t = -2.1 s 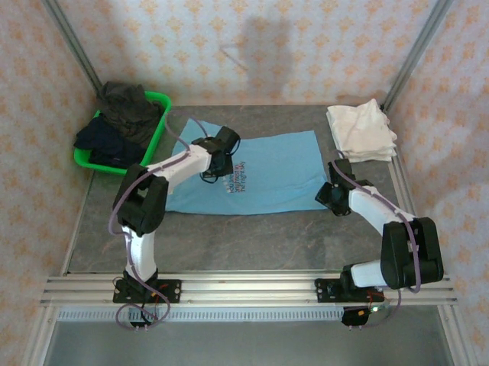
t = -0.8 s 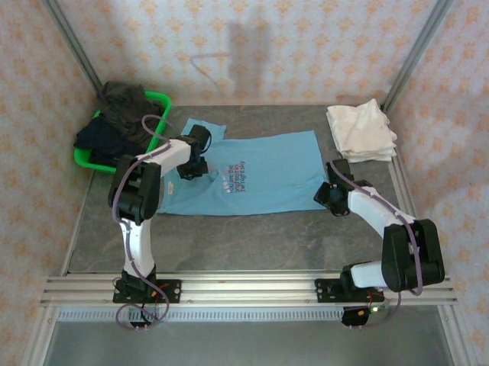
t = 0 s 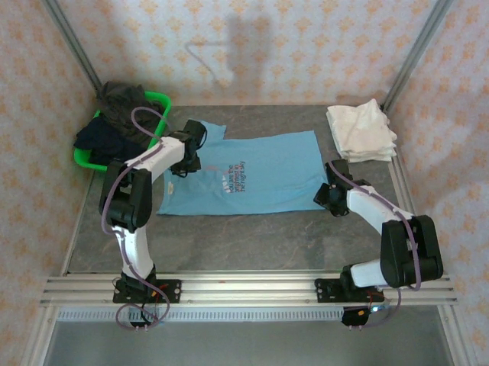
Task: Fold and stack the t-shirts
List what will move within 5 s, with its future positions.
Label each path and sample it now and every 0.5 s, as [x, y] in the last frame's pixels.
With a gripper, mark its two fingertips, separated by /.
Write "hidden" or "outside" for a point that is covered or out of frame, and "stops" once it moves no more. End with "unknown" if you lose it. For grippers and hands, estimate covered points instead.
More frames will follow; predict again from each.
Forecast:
light blue t-shirt: [242, 174] [243, 176] [243, 178] [245, 183] [246, 190] [247, 196] stops
robot's left gripper: [178, 170]/[186, 169] [168, 178]/[192, 173] [171, 210]/[194, 203] [160, 211]/[185, 202] [169, 199]/[195, 191] [160, 225]/[184, 213] [167, 174]/[193, 163] [189, 133]/[210, 129] [190, 139]/[201, 136] [201, 136]/[201, 136] [186, 132]/[186, 132]
robot's right gripper: [320, 200]/[330, 205] [312, 182]/[322, 187] [310, 192]/[320, 197] [314, 202]/[325, 208] [313, 194]/[323, 200] [319, 211]/[329, 219] [322, 171]/[335, 179] [324, 158]/[334, 163] [322, 158]/[332, 162] [325, 158]/[325, 158] [328, 163]/[328, 163]

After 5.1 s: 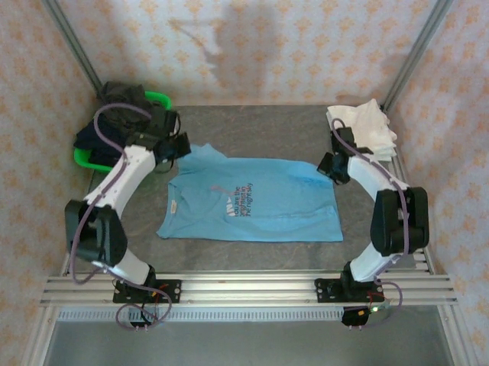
light blue t-shirt: [249, 198] [250, 205] [251, 212] [250, 212] [250, 213] [249, 212] [248, 210] [248, 212] stops
robot's left gripper: [182, 148]/[182, 148] [173, 191]/[173, 191] [171, 194]/[171, 194] [169, 206]/[169, 206] [172, 204]/[172, 204] [170, 194]/[170, 194] [174, 170]/[174, 170] [167, 194]/[167, 194] [165, 209]/[165, 209] [165, 223]/[165, 223] [158, 216]/[170, 210]
robot's right gripper: [329, 172]/[329, 172] [333, 195]/[333, 195] [334, 199]/[334, 199] [334, 193]/[342, 199] [326, 206]/[337, 213] [328, 210]/[333, 213] [332, 184]/[332, 184] [334, 192]/[334, 192] [335, 203]/[335, 203] [335, 204]/[336, 204] [324, 193]/[332, 198]

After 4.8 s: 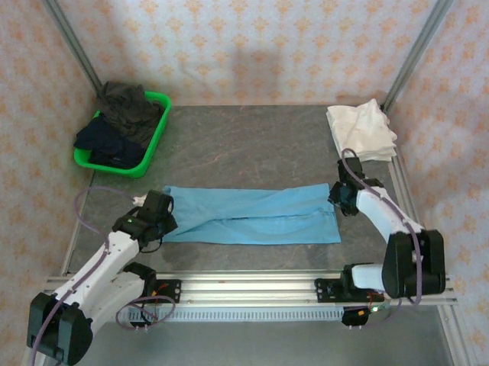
robot's left gripper: [160, 224]/[168, 221] [177, 206]/[190, 202] [200, 227]/[211, 227] [199, 200]/[214, 199] [205, 209]/[214, 208] [217, 225]/[217, 225] [215, 226]/[231, 226] [206, 212]/[223, 210] [184, 217]/[200, 210] [182, 192]/[194, 186] [169, 194]/[184, 186]
robot's right gripper: [336, 200]/[344, 204] [312, 202]/[320, 205] [315, 197]/[322, 201] [315, 197]/[322, 201] [318, 197]/[324, 200] [319, 197]/[326, 201] [317, 192]/[324, 196] [303, 194]/[309, 197] [310, 192]/[317, 195] [313, 191]/[320, 195] [320, 195]/[327, 199]

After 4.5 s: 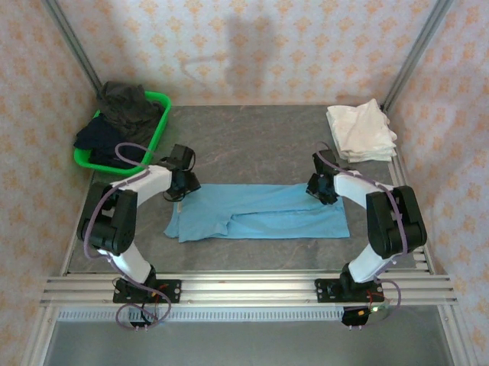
light blue t-shirt: [257, 211] [257, 210] [257, 209] [259, 199] [261, 182] [263, 181] [265, 184] [255, 185] [248, 185] stops
robot's left gripper: [181, 192]/[194, 186] [169, 194]/[184, 185] [192, 198]/[207, 193] [190, 195]/[200, 189] [214, 141]/[226, 135] [211, 144]/[234, 136] [219, 145]/[238, 138] [240, 131]/[261, 125] [222, 129]/[245, 125] [203, 240]/[222, 240] [218, 244]/[232, 243]
robot's right gripper: [313, 191]/[320, 195] [320, 195]/[327, 199] [310, 187]/[316, 191] [318, 188]/[325, 194] [310, 206]/[321, 212] [304, 195]/[315, 198] [298, 206]/[308, 209] [247, 226]/[259, 227] [273, 225]/[289, 228] [273, 240]/[287, 242] [272, 245]/[279, 246]

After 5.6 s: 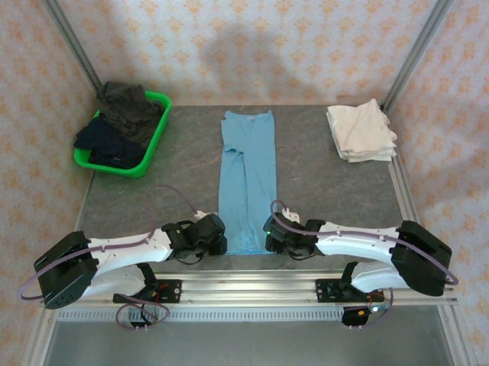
light blue t-shirt: [248, 185] [249, 185] [249, 185] [248, 174] [248, 163] [248, 159] [248, 157] [248, 156] [248, 156] stops
robot's left gripper: [216, 245]/[224, 245] [211, 245]/[225, 244] [227, 245]/[229, 245] [223, 231]/[223, 231] [221, 178]/[221, 178] [226, 155]/[226, 155] [223, 150]/[230, 147] [219, 157]/[227, 155] [220, 167]/[227, 165] [217, 166]/[224, 164] [215, 167]/[222, 165]
robot's right gripper: [271, 243]/[285, 245] [277, 244]/[284, 245] [272, 242]/[274, 242] [266, 226]/[266, 226] [271, 177]/[271, 177] [268, 159]/[268, 159] [266, 155]/[270, 157] [268, 156]/[274, 159] [269, 151]/[270, 151] [276, 155]/[281, 156] [270, 163]/[270, 163]

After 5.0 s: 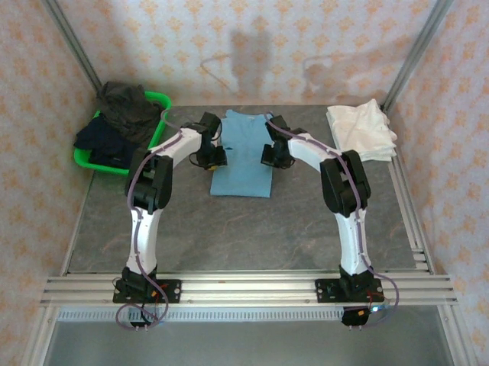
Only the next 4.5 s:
light blue t-shirt: [244, 156] [242, 157] [241, 158] [241, 158] [241, 158] [241, 158] [240, 160] [237, 165] [234, 169] [234, 167]
robot's left gripper: [215, 167]/[222, 165] [213, 168]/[221, 166] [204, 177]/[216, 174] [205, 197]/[217, 193] [208, 200]/[212, 198] [207, 198]/[218, 194] [214, 193]/[217, 192] [213, 206]/[213, 206] [205, 187]/[205, 187] [201, 160]/[201, 160]
robot's right gripper: [270, 163]/[270, 163] [274, 164]/[279, 166] [263, 170]/[273, 173] [259, 197]/[272, 199] [265, 198]/[271, 199] [260, 198]/[270, 200] [266, 197]/[269, 198] [270, 205]/[270, 205] [267, 182]/[267, 182] [261, 151]/[261, 151]

